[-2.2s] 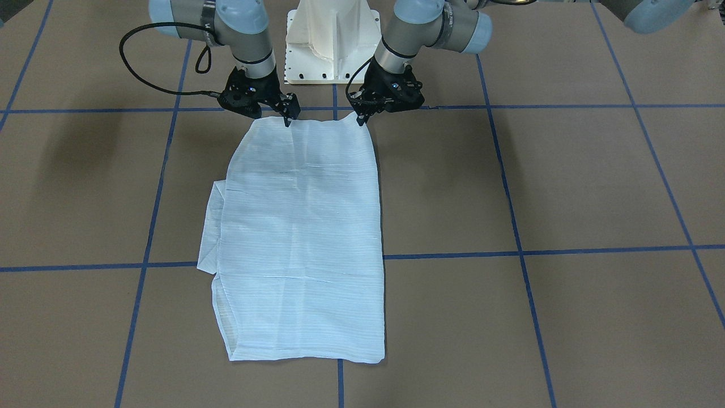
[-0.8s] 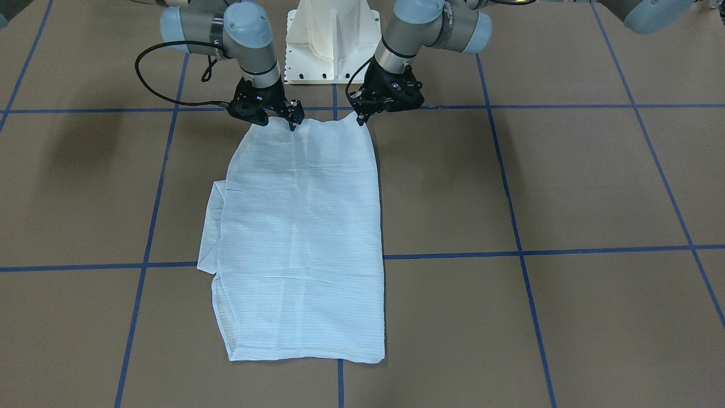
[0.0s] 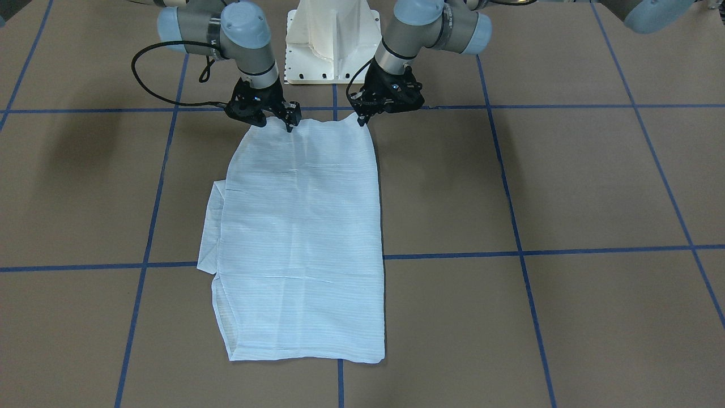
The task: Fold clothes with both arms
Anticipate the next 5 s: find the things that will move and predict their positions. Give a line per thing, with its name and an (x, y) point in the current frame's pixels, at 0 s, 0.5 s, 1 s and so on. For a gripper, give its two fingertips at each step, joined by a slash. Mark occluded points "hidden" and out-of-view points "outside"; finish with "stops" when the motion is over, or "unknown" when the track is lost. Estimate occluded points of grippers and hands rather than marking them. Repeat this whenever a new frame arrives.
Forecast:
light blue shirt: (299, 241) (299, 241) (299, 241) (299, 240) (299, 238) (310, 185) (317, 159) (319, 172) (322, 185) (323, 192) (323, 198)
robot's left gripper: (360, 125)/(360, 125) (361, 126)/(360, 126) (361, 126)/(360, 126) (360, 125)/(359, 125) (358, 113)/(357, 113) (353, 64)/(353, 64) (352, 27)/(351, 27) (375, 90)/(375, 90) (388, 152)/(388, 152) (390, 187)/(390, 187) (390, 208)/(390, 208)
robot's right gripper: (290, 130)/(261, 121) (287, 129)/(268, 123) (282, 130)/(275, 127) (280, 127)/(280, 127) (284, 115)/(283, 115) (291, 73)/(290, 73) (293, 56)/(292, 56) (286, 99)/(285, 99) (298, 160)/(297, 160) (306, 216)/(305, 216) (306, 233)/(305, 233)

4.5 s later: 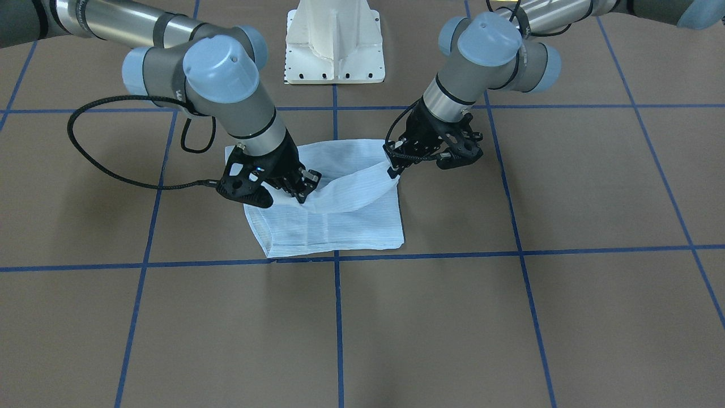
light blue shirt: (323, 193) (323, 199) (323, 203) (324, 206) stops
robot's left gripper: (389, 190)/(389, 190) (391, 209)/(390, 209) (405, 219)/(389, 224) (442, 227)/(412, 238) (510, 221)/(477, 225) (632, 210)/(593, 207) outside/(722, 183) outside outside outside outside
robot's right gripper: (307, 220)/(306, 219) (306, 234)/(305, 233) (311, 238)/(296, 234) (329, 236)/(289, 230) (258, 253)/(212, 254) (93, 263)/(31, 270) outside outside outside outside outside

